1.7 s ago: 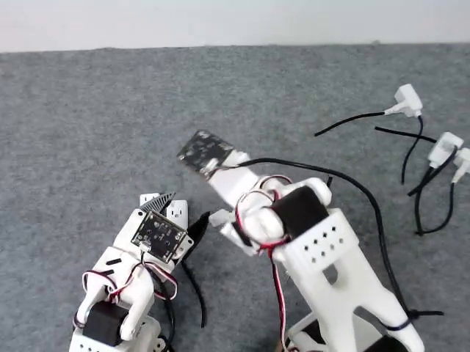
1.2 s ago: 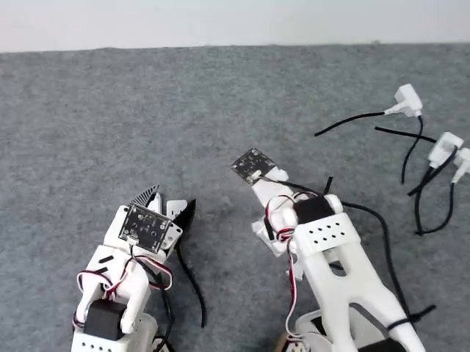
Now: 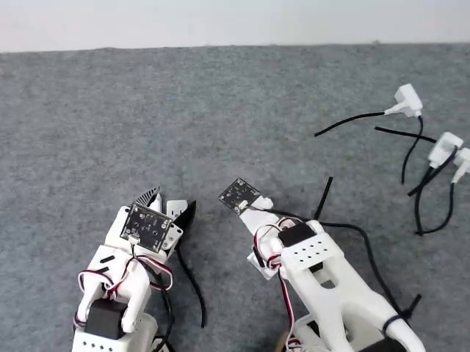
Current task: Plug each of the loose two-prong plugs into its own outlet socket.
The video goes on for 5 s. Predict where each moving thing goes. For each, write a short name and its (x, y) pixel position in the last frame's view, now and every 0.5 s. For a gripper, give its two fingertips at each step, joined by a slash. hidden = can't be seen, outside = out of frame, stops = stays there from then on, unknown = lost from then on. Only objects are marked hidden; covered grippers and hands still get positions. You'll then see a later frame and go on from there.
white two-prong plug with black cord: hidden (262, 251) (262, 251) (261, 251) (261, 251) (260, 250) (258, 243) (248, 216) (229, 217) hidden hidden
left gripper: (160, 186)/(195, 201) (160, 186)/(195, 201) (160, 186)/(196, 201) (161, 186)/(196, 200) (161, 186)/(196, 200) (161, 186)/(196, 200) (161, 186)/(196, 200) (166, 186)/(202, 201) (191, 193)/(226, 216) (194, 196)/(227, 222) (197, 199)/(228, 227)
right gripper: (264, 260)/(273, 249) (264, 259)/(273, 248) (264, 258)/(273, 248) (263, 258)/(272, 248) (263, 258)/(272, 248) (262, 258)/(271, 247) (261, 251)/(269, 241) (250, 225)/(259, 214) (232, 227)/(240, 216) (229, 231)/(238, 221) (226, 236)/(235, 225)

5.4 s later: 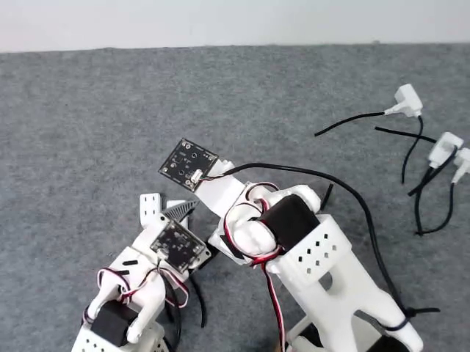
white two-prong plug with black cord: hidden hidden (292, 276) (292, 276) (292, 276) (289, 277) (285, 280) (282, 282) (273, 251) (263, 221) (254, 197)
left gripper: (199, 201)/(229, 232) (187, 196)/(221, 219) (166, 187)/(202, 203) (162, 185)/(199, 199) (162, 184)/(199, 198) (163, 184)/(199, 198) (163, 185)/(199, 199) (163, 185)/(199, 199) (169, 187)/(205, 203) (175, 190)/(210, 207) (182, 193)/(216, 212)
right gripper: (224, 239)/(234, 228) (224, 239)/(248, 218) (261, 265)/(286, 247) (274, 270)/(300, 257) (278, 268)/(306, 259) (279, 269)/(303, 263) (279, 271)/(297, 268) (279, 274)/(292, 272) (268, 243)/(281, 241) (257, 212)/(270, 209) (246, 188)/(259, 184)

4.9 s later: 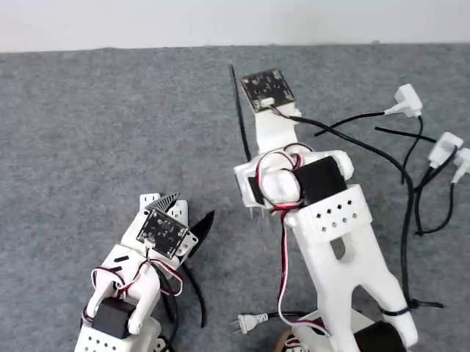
white two-prong plug with black cord: (256, 197) (246, 199) (236, 201) hidden (227, 188) (227, 185) (229, 194) (228, 209) (228, 212) (224, 211) (214, 205)
left gripper: (180, 192)/(214, 210) (189, 197)/(223, 220) (198, 202)/(232, 229) (198, 200)/(232, 228) (192, 194)/(229, 224) (188, 185)/(227, 216) (193, 181)/(231, 217) (201, 183)/(234, 219) (203, 184)/(235, 219) (184, 179)/(223, 201) (130, 169)/(178, 174)
right gripper: (248, 188)/(261, 184) (238, 189)/(250, 184) (228, 191)/(240, 184) (227, 208)/(239, 200) (214, 184)/(228, 173) (214, 179)/(230, 168) (213, 189)/(232, 178) (222, 210)/(239, 201) (226, 217)/(244, 208) (223, 217)/(240, 207) (212, 207)/(228, 198)

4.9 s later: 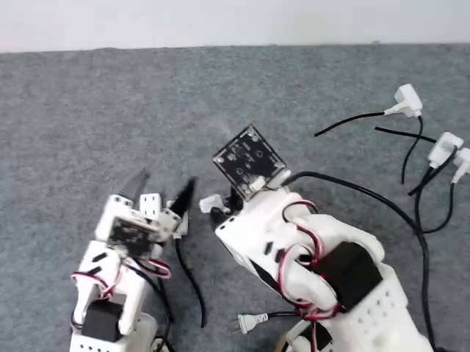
left gripper: (147, 169)/(195, 177) (63, 168)/(110, 159) (51, 172)/(96, 161) (39, 176)/(82, 163) stops
right gripper: (213, 209)/(230, 199) (206, 198)/(219, 191) (183, 202)/(194, 196) (159, 205)/(170, 200) (164, 207)/(175, 201) (165, 208)/(175, 201) (162, 206)/(173, 199) (161, 205)/(171, 198) (159, 203)/(169, 196) (157, 202)/(167, 194) (156, 200)/(166, 193)

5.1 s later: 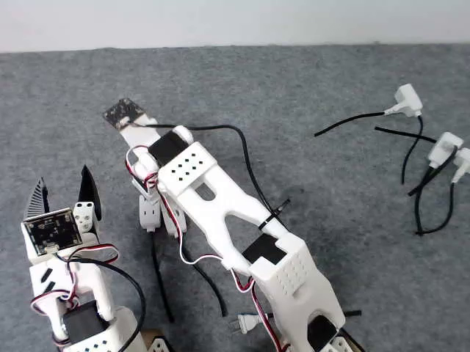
left gripper: (42, 176)/(84, 165) (82, 166)/(125, 161) (103, 160)/(147, 161) (111, 157)/(155, 162) (114, 156)/(158, 162) (97, 160)/(140, 160) (79, 163)/(123, 157) (57, 167)/(101, 158) (34, 172)/(78, 160) (17, 176)/(62, 160) (15, 177)/(60, 161)
right gripper: (156, 200)/(166, 193) (158, 162)/(169, 154) (159, 149)/(170, 141) (160, 154)/(172, 145) (160, 158)/(173, 149) (162, 165)/(173, 156) (163, 172)/(174, 163) (164, 186)/(173, 176) (164, 201)/(171, 192) (167, 215)/(171, 205) (167, 215)/(171, 206)

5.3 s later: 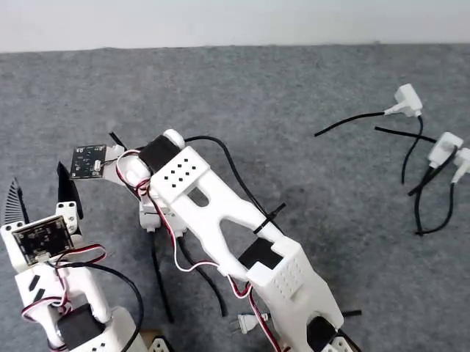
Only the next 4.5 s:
left gripper: (15, 177)/(60, 161) (15, 178)/(60, 162) (17, 178)/(61, 162) (20, 177)/(63, 161) (19, 177)/(62, 162) (20, 177)/(63, 162) (22, 177)/(66, 162) (24, 175)/(67, 161) stops
right gripper: (167, 216)/(171, 206) (166, 216)/(170, 207) (166, 216)/(170, 207) (167, 216)/(172, 206) (167, 216)/(171, 207) (167, 216)/(172, 206) (169, 214)/(173, 205) (171, 212)/(175, 203) (173, 209)/(178, 199) (176, 205)/(182, 196)

